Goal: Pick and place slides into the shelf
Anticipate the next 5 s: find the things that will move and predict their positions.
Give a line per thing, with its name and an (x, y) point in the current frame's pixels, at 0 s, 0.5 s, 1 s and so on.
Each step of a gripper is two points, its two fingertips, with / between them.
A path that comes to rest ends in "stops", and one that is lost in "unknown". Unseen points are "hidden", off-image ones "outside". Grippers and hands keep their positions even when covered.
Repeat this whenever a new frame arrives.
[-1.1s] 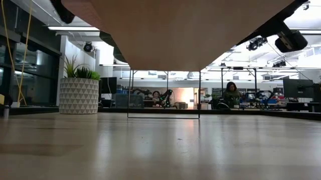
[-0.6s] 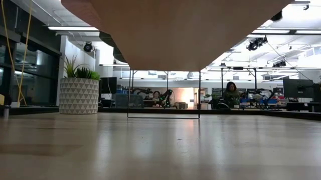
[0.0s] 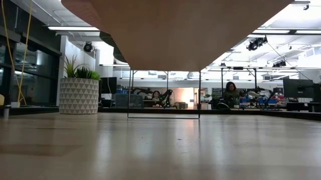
robot's left gripper: outside outside outside outside (93, 9)/(93, 9) (94, 25)/(94, 25) (94, 31)/(94, 31) stops
robot's right gripper: outside outside outside outside outside outside outside outside (256, 16)/(256, 16) (253, 45)/(253, 45) (253, 46)/(253, 46)

